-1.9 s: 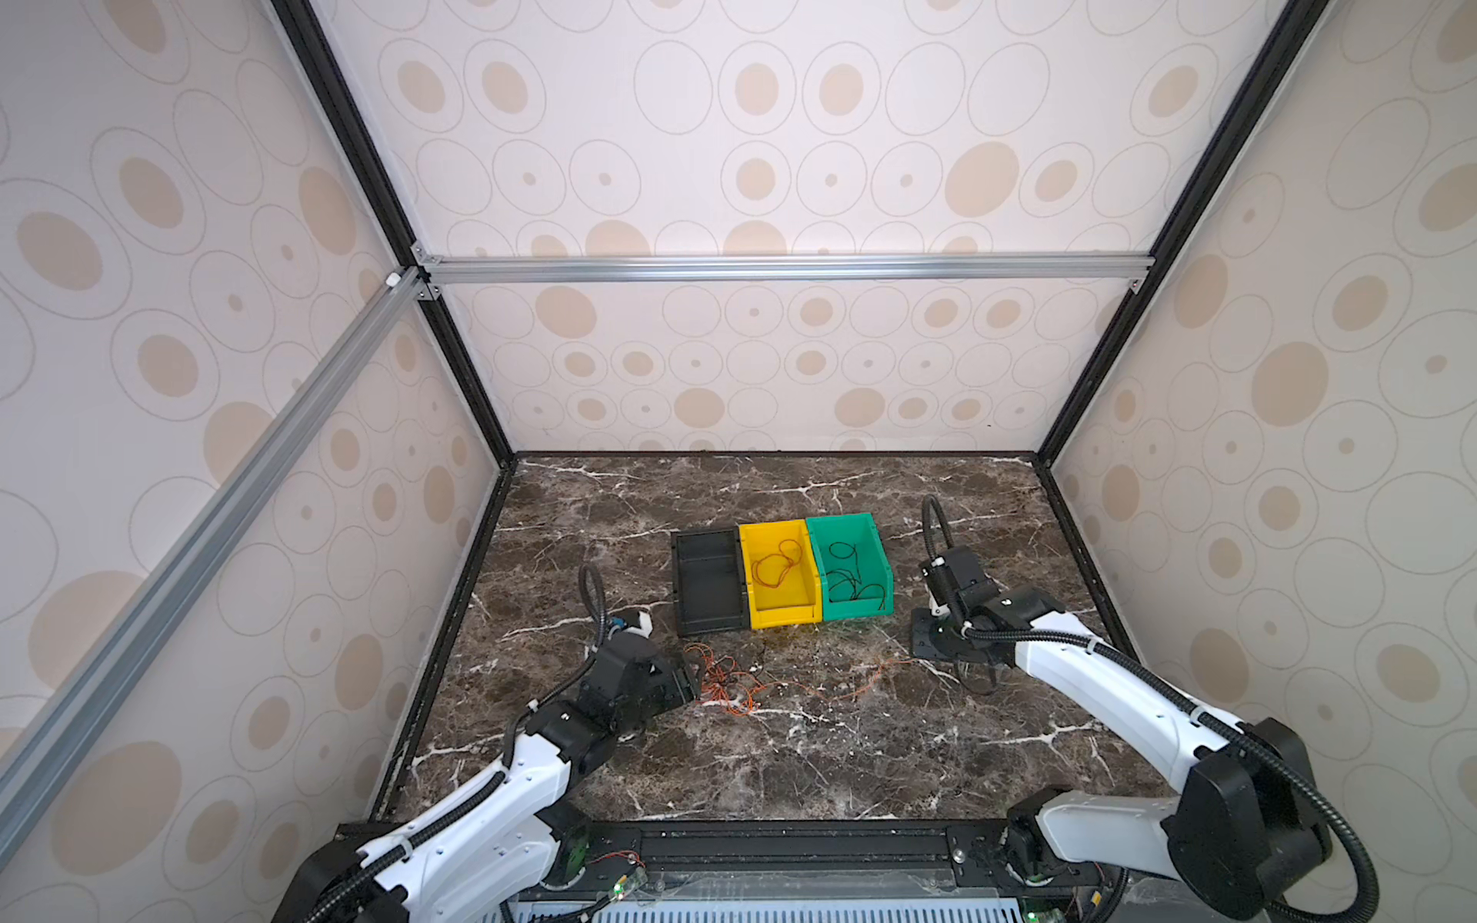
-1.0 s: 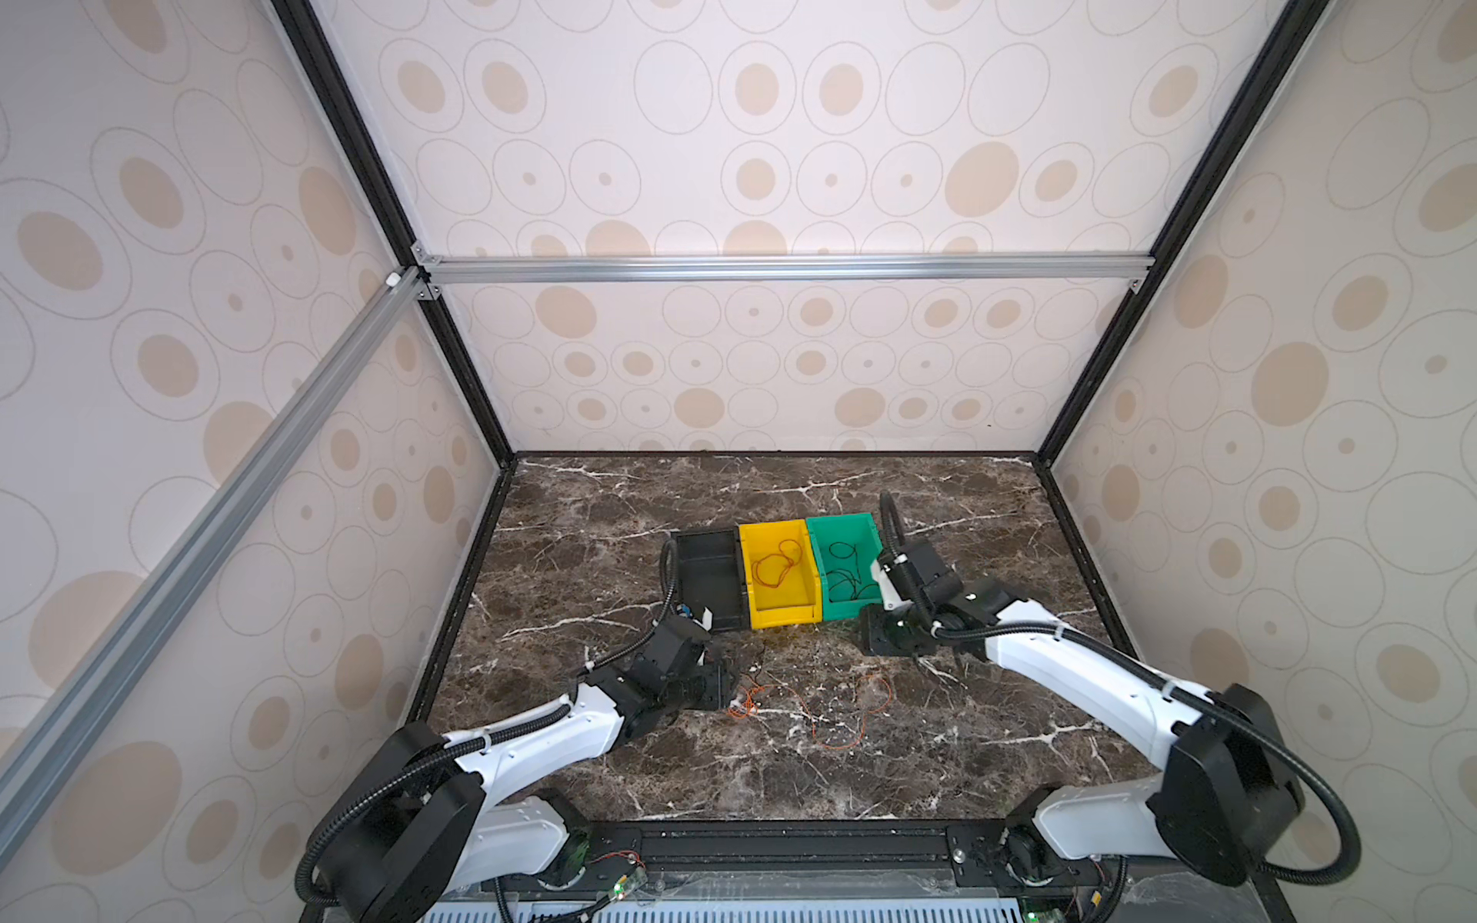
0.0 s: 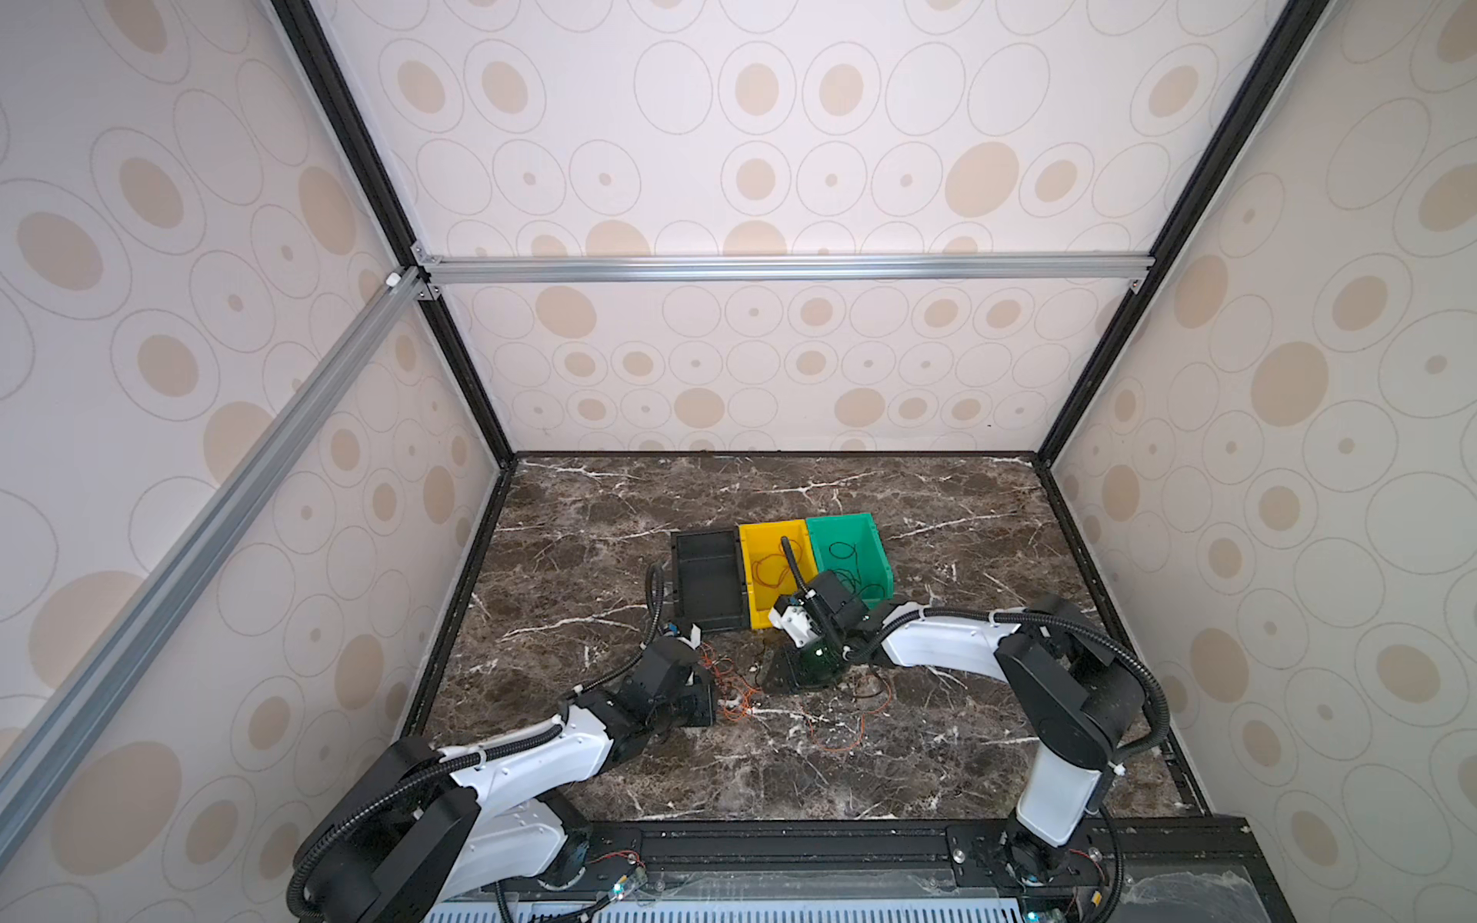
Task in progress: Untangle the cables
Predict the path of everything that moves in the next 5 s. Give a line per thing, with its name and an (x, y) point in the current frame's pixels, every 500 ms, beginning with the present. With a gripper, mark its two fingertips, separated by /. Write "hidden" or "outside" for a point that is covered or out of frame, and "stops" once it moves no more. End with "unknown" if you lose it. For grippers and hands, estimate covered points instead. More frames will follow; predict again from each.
orange cable: (812, 690) (807, 700) (791, 686) (799, 662) (805, 660) (805, 662) (798, 664) (794, 665) (789, 664) (776, 662) (773, 641)
orange cable: (732, 690) (729, 686) (722, 673) (703, 669) stops
red cable: (718, 683) (715, 680) (711, 673) (696, 673) (686, 685) stops
robot's left gripper: (713, 692)/(718, 692) (710, 687)/(713, 686) (689, 669)/(690, 669) (649, 680)/(651, 679) (640, 686)/(676, 674) (663, 637)/(705, 632) (753, 652)/(782, 659) (763, 648)/(773, 650) (751, 640)/(752, 640) (709, 627)/(711, 627) (685, 626)/(686, 626)
robot's right gripper: (757, 686)/(770, 685) (768, 699)/(769, 699) (796, 658)/(796, 658) (845, 640)/(845, 640) (829, 634)/(829, 634) (809, 640)/(809, 640) (796, 639)/(796, 639) (795, 640)/(795, 640) (825, 636)/(825, 636) (864, 646)/(864, 646) (892, 648)/(892, 648)

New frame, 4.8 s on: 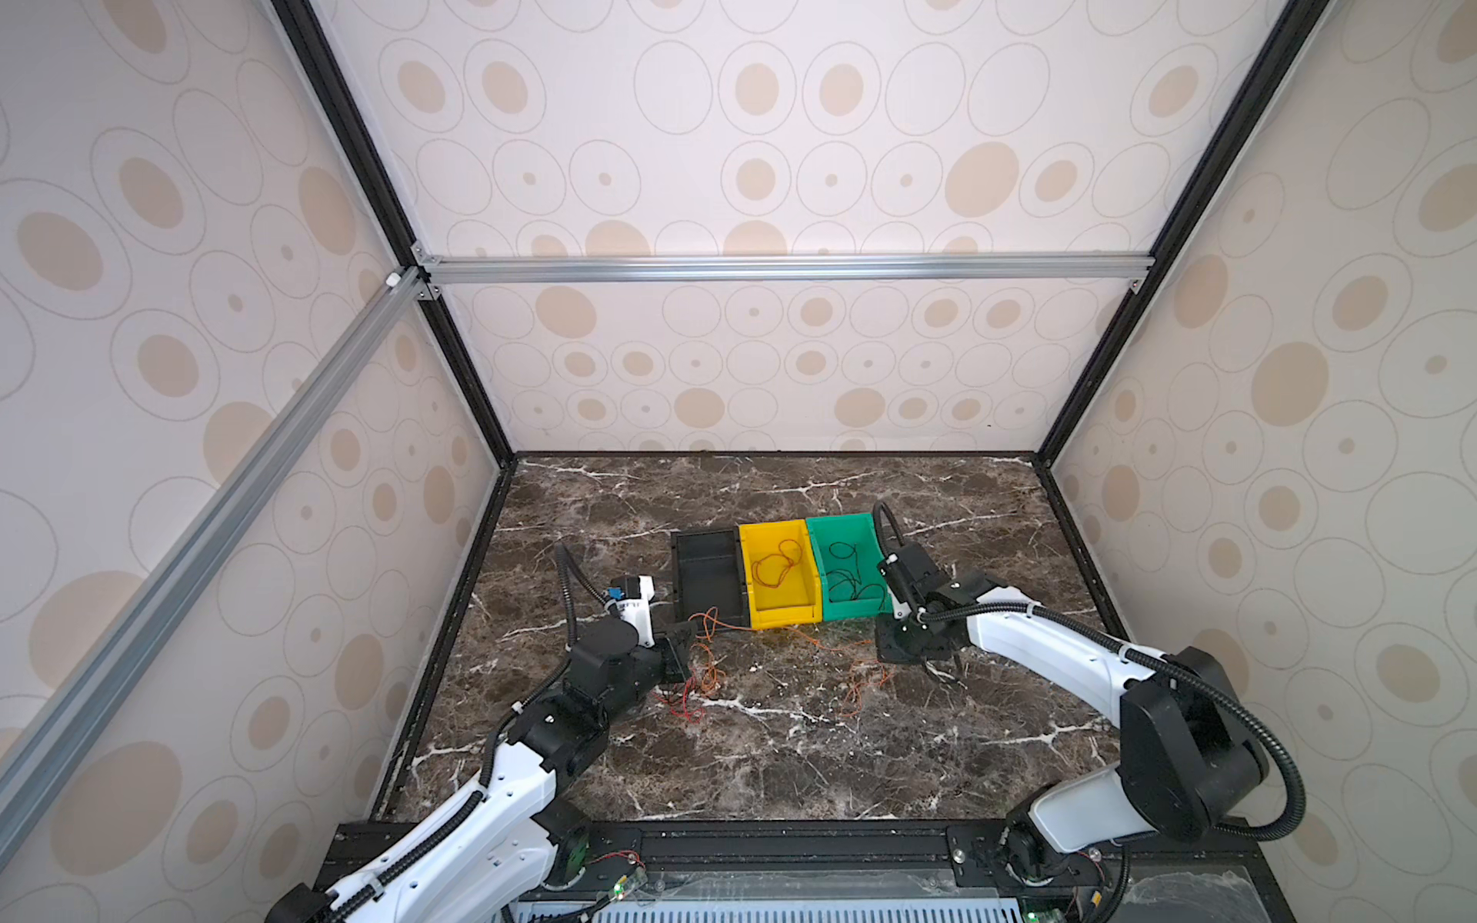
orange cable: (773, 651) (772, 627) (760, 590) (735, 545) (719, 530) (700, 535) (699, 549) (699, 563) (701, 573) (705, 579) (708, 586)
robot's left gripper: (692, 625)/(693, 625) (687, 620)/(689, 620) (693, 609)/(695, 609) (681, 575)/(683, 575) (678, 568)/(679, 568) (659, 555)/(661, 554) (663, 553)/(664, 552) (667, 552)/(669, 552) (683, 546)/(684, 545) (692, 564)/(709, 563) (675, 561)/(705, 559)
robot's right gripper: (886, 648)/(886, 648) (871, 628)/(872, 628) (820, 532)/(820, 532) (788, 484)/(788, 484) (739, 480)/(739, 480) (710, 493)/(710, 493) (716, 533)/(716, 533) (703, 555)/(713, 552) (729, 557)/(745, 554) (793, 571)/(809, 571) (799, 577)/(815, 577)

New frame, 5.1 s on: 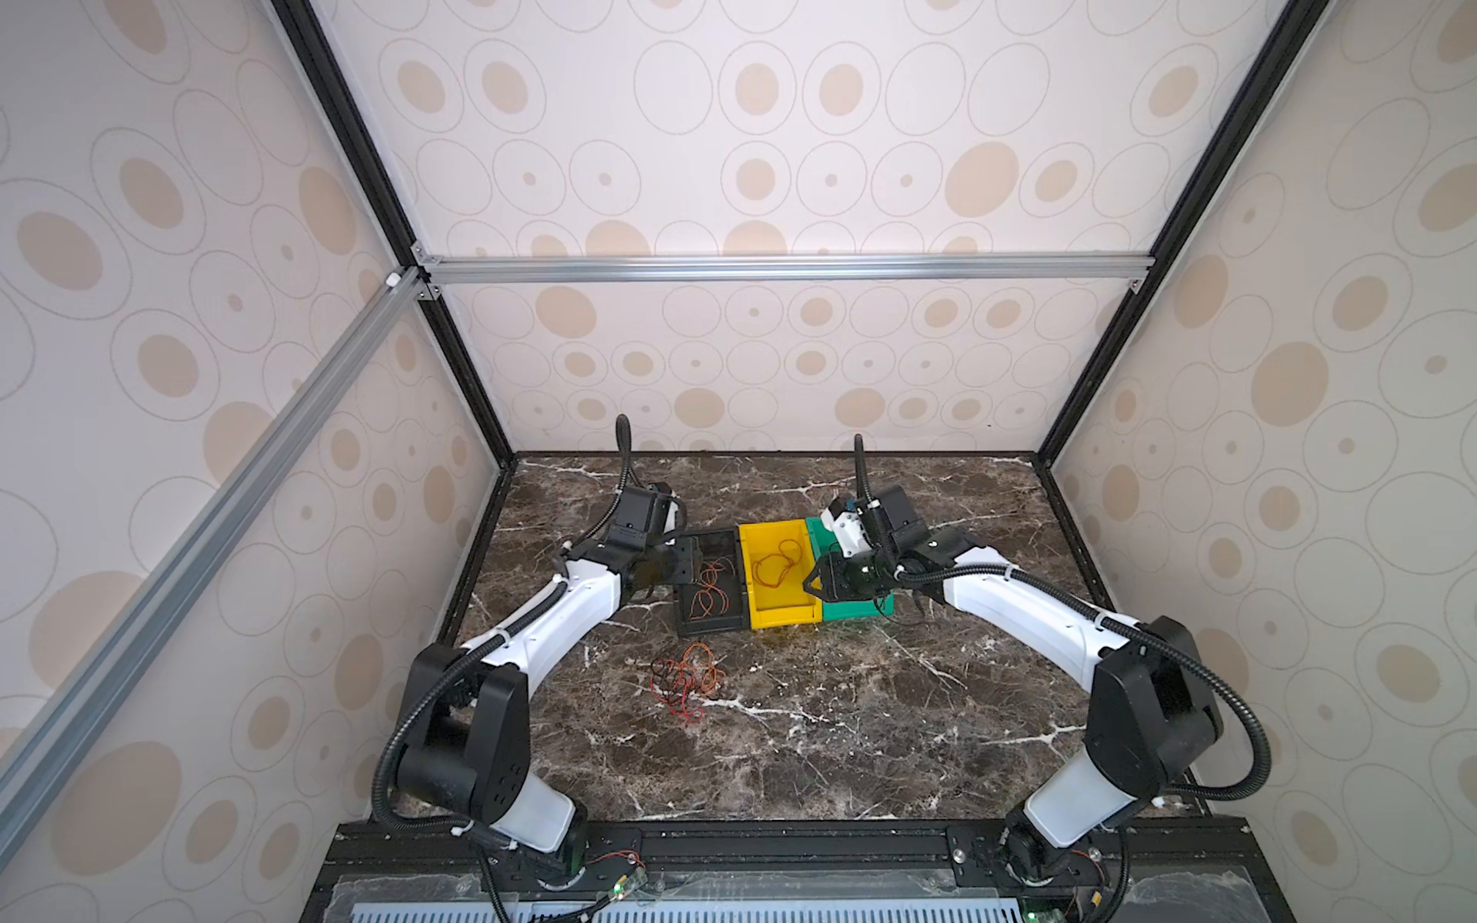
orange cable: (697, 676) (697, 676) (697, 676) (697, 676) (704, 673) (724, 666) (755, 660) (752, 662) (752, 664) (752, 666) (740, 665)
robot's left gripper: (671, 560)/(703, 559) (650, 634)/(683, 629) (655, 680)/(689, 672) (663, 681)/(679, 677) (660, 673)/(662, 672) (640, 670)/(642, 669) (633, 669)/(635, 668) (631, 669)/(647, 662) (644, 645)/(685, 635) (644, 681)/(681, 675) (654, 682)/(656, 682)
robot's right gripper: (801, 582)/(816, 581) (760, 620)/(775, 617) (707, 679)/(727, 673) (710, 670)/(712, 669) (748, 652)/(748, 652) (847, 622)/(847, 622) (972, 625)/(972, 625) (953, 660)/(955, 661) (935, 664)/(956, 669) (951, 638)/(979, 645) (973, 637)/(994, 645)

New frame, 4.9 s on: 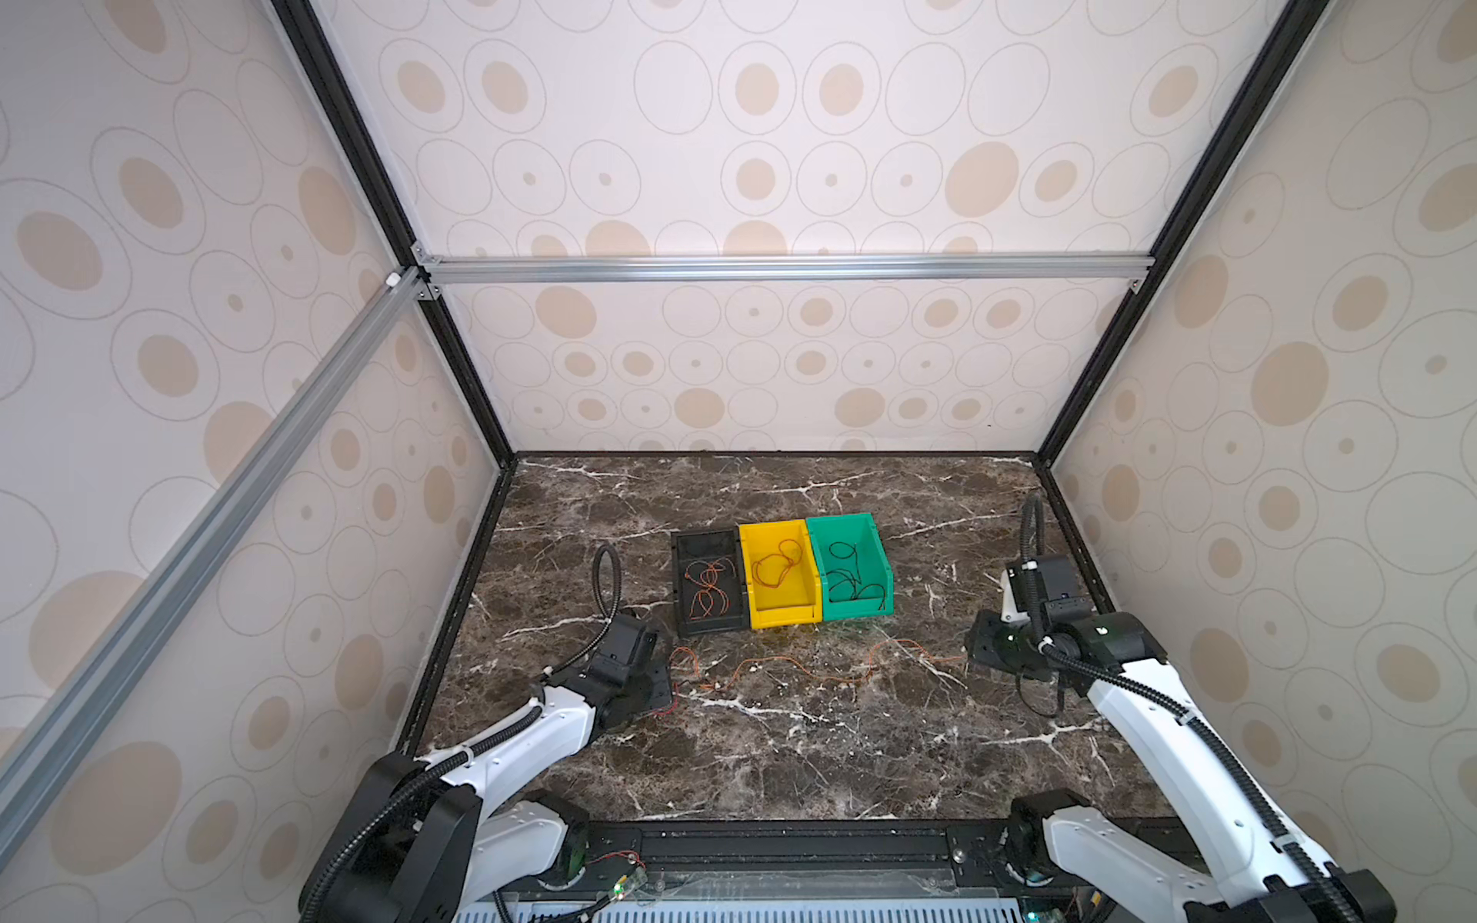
orange cable: (748, 667) (708, 657) (697, 652) (712, 633) (726, 641) (732, 645) (739, 649) (788, 656) (900, 667) (923, 649) (852, 581)
red cable: (660, 688) (650, 674) (660, 650) (692, 610) (698, 613) (694, 610) (689, 605) (677, 608) (657, 619) (672, 650) (698, 695)
robot's left gripper: (653, 684)/(659, 683) (626, 666)/(628, 665) (637, 651)/(639, 650) (679, 599)/(681, 599) (690, 601)/(692, 601) (690, 600)/(692, 600) (688, 592)/(690, 592) (666, 595)/(668, 595) (639, 605)/(641, 604) (659, 639)/(660, 638) (693, 687)/(695, 687)
robot's right gripper: (966, 637)/(990, 645) (999, 659)/(1016, 669) (952, 643)/(969, 654) (803, 619)/(822, 626) (737, 598)/(752, 610) (711, 617)/(725, 629) (707, 629)/(707, 629) (793, 621)/(793, 621) (927, 622)/(927, 623) (941, 607)/(941, 608) (858, 540)/(858, 540)

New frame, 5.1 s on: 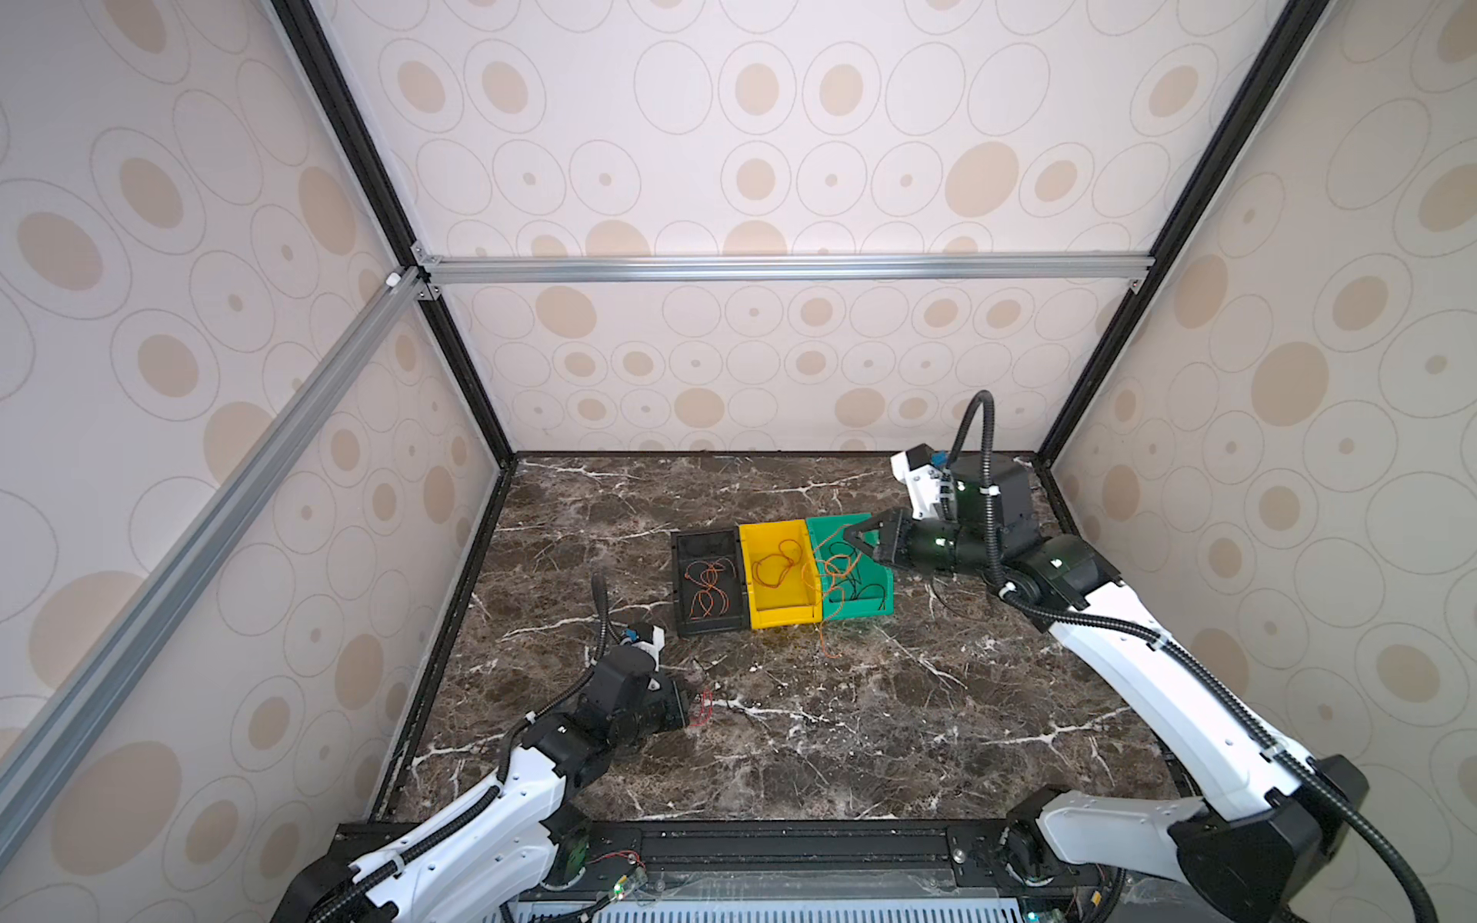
orange cable: (840, 570) (720, 535) (695, 551) (701, 572) (708, 585) stops
robot's left gripper: (693, 691)/(695, 691) (682, 699)/(706, 692) (672, 702)/(699, 693) (671, 704)/(698, 695) (671, 707)/(698, 698) (665, 693)/(696, 682) (662, 686)/(691, 675) (687, 695)/(703, 690) (699, 686)/(701, 686) (699, 686)/(701, 686) (686, 671)/(688, 671)
robot's right gripper: (845, 532)/(845, 532) (737, 494)/(737, 494) (696, 507)/(696, 507) (702, 523)/(702, 523) (708, 561)/(725, 560) (716, 550)/(736, 547) (743, 640)/(761, 635) (733, 675)/(749, 668) (729, 692)/(745, 686) (720, 683)/(728, 681) (760, 682)/(760, 682)

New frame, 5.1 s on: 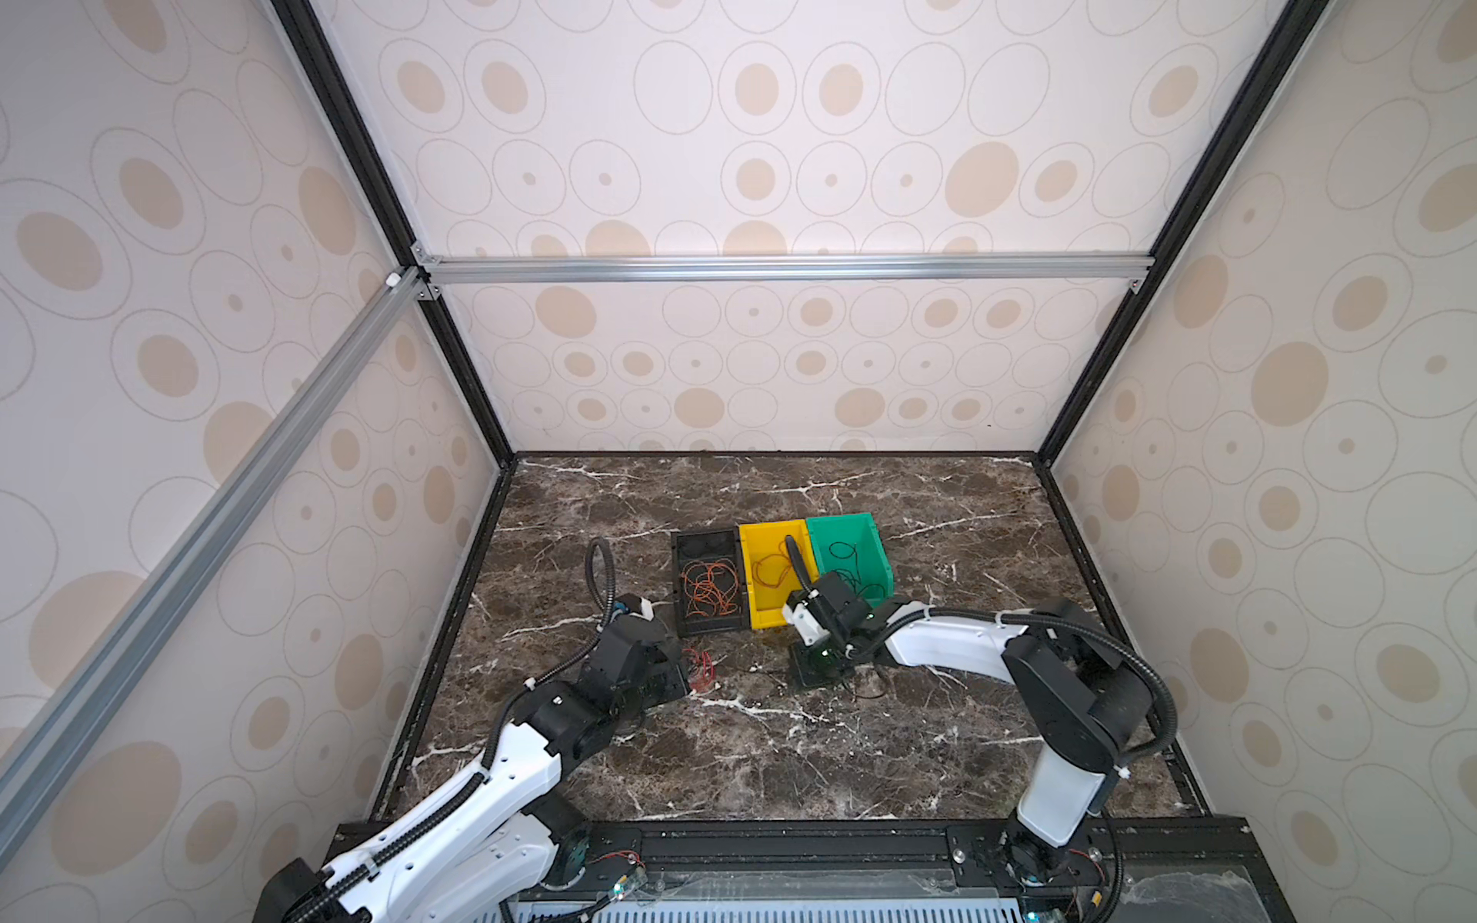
red cable: (702, 674) (695, 648) (655, 640) (682, 618) (722, 602) (753, 612) (781, 621) (782, 623) (779, 612) (774, 587) (771, 572)
robot's left gripper: (681, 663)/(683, 662) (652, 641)/(653, 640) (628, 637)/(630, 636) (670, 612)/(671, 611) (703, 594)/(705, 594) (750, 598)/(751, 598) (765, 606)/(767, 606) (771, 609)/(772, 608) (770, 600)/(771, 599) (758, 583)/(778, 579) (710, 586)/(735, 577)
robot's right gripper: (781, 676)/(782, 676) (879, 667)/(879, 667) (938, 668)/(938, 668) (885, 667)/(896, 669) (876, 645)/(903, 646) (833, 597)/(853, 602) (803, 594)/(816, 598) (784, 609)/(796, 612) (794, 599)/(794, 599) (775, 551)/(775, 551) (767, 543)/(767, 543)

